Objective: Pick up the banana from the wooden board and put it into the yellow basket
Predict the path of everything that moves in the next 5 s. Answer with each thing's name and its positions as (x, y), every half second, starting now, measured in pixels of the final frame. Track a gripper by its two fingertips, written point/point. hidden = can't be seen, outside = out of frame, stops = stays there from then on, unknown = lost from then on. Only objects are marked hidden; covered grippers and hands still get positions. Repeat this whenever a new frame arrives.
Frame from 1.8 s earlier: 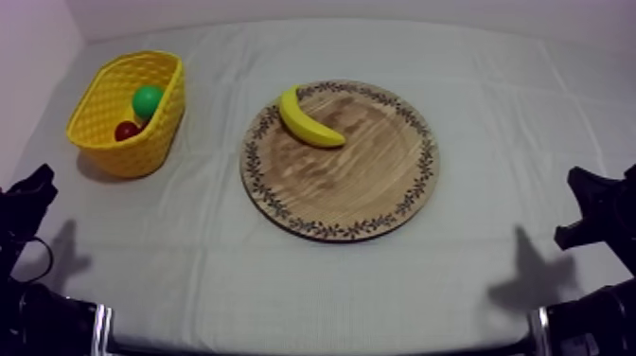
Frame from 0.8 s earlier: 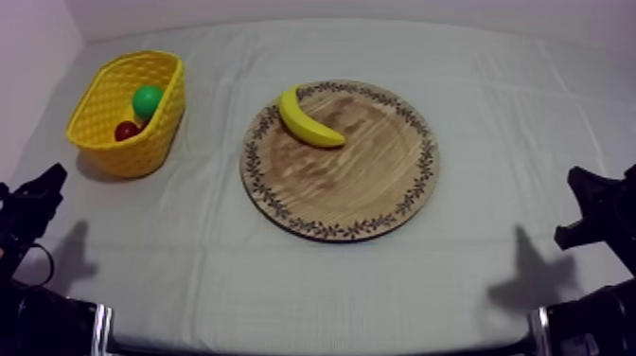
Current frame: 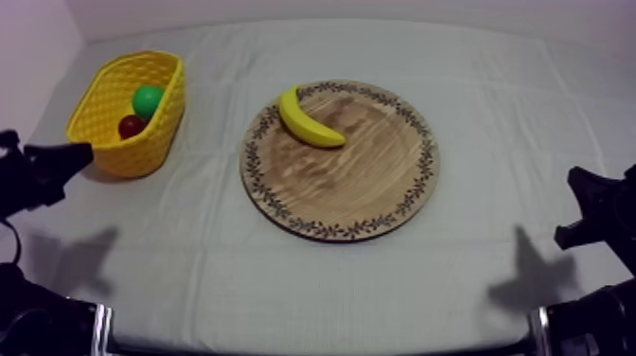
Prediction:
robot's left gripper: (95, 157)/(95, 157) (124, 90)/(124, 90) (213, 40)/(213, 40) (301, 51)/(301, 51) (288, 32)/(288, 32) (269, 39)/(289, 26) (252, 55)/(312, 19) (252, 98)/(314, 72) (262, 116)/(321, 97) (265, 127)/(319, 111) (279, 129)/(309, 121)

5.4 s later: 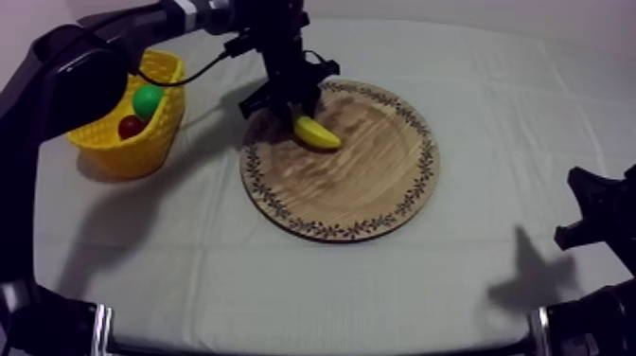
yellow banana: (306, 122) (309, 63) (257, 44) (185, 51) (119, 61) (99, 83) (114, 104) (122, 112) (122, 118) stops
robot's left gripper: (284, 125)/(303, 120) (283, 73)/(304, 65) (245, 40)/(268, 30) (160, 64)/(181, 59) (93, 77)/(113, 74) (78, 85)/(97, 82) (108, 108)/(126, 107) (108, 115)/(137, 112) (97, 115)/(148, 109) (88, 102)/(136, 94) (74, 82)/(105, 75)

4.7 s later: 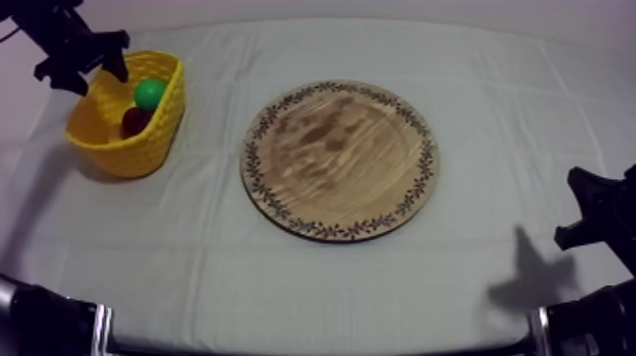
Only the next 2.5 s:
robot's left gripper: (84, 92)/(128, 83) (68, 84)/(92, 78) (66, 85)/(78, 81) (49, 126)/(50, 126) (35, 169)/(36, 169) (48, 175)/(48, 175)

